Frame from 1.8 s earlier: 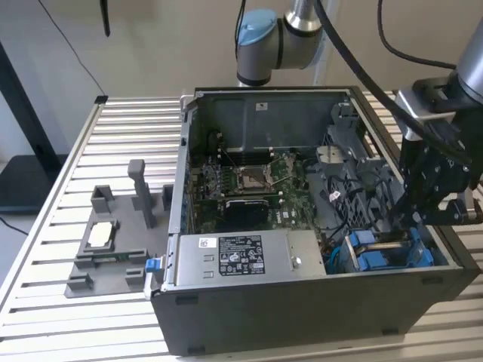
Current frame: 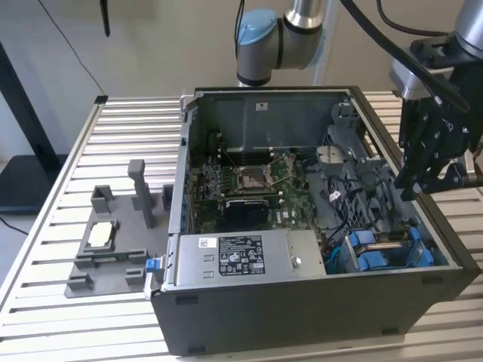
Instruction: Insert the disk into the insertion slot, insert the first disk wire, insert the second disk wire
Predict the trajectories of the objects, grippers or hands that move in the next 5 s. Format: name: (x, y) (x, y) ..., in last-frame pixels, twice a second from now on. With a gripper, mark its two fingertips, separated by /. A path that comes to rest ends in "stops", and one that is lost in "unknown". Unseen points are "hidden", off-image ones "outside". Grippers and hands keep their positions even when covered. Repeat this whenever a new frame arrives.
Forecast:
black two-finger gripper: (403, 197)/(395, 185) (400, 194)/(393, 182) (398, 191)/(390, 180) (393, 190)/(386, 179) (388, 190)/(381, 178) (382, 189)/(376, 178) (375, 190)/(369, 179) (372, 192)/(366, 181) (370, 194)/(364, 183) stops

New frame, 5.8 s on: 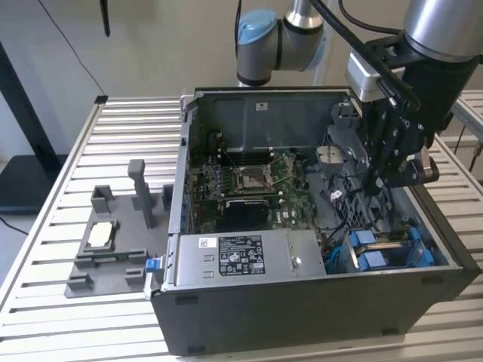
black disk cable with connector: (352, 198) (352, 198) (352, 198) (352, 198) (352, 198) (353, 200) (354, 204) (355, 206) (357, 208) (358, 210) (359, 213)
black two-finger gripper: (367, 192)/(365, 189) (367, 192)/(365, 189) (367, 192)/(365, 189) (367, 192)/(365, 189) (367, 195)/(365, 191) (368, 199)/(365, 196) (369, 205)/(367, 202) (372, 209)/(369, 205) (374, 212)/(371, 208) (376, 215)/(374, 211) (378, 218)/(376, 214)

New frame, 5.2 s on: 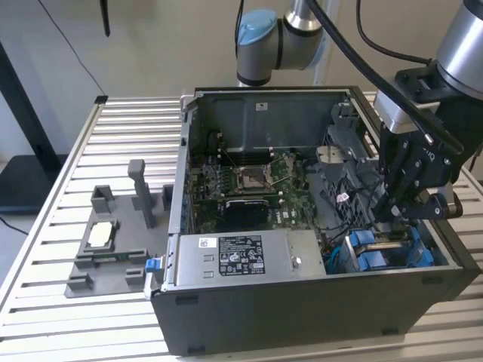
black disk cable with connector: (360, 213) (360, 213) (361, 215) (362, 216) (363, 219) (363, 220) stops
black two-finger gripper: (379, 219)/(377, 215) (379, 219)/(377, 215) (380, 220)/(378, 217) (381, 223)/(379, 219) (383, 226)/(381, 222) (383, 228)/(381, 224) (384, 228)/(382, 225) (385, 230)/(383, 226) stops

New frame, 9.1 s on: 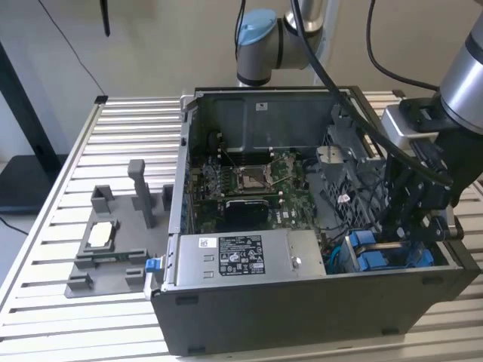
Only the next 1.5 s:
black two-finger gripper: (387, 239)/(380, 228) (388, 237)/(381, 226) (390, 234)/(383, 223) (392, 228)/(385, 217)

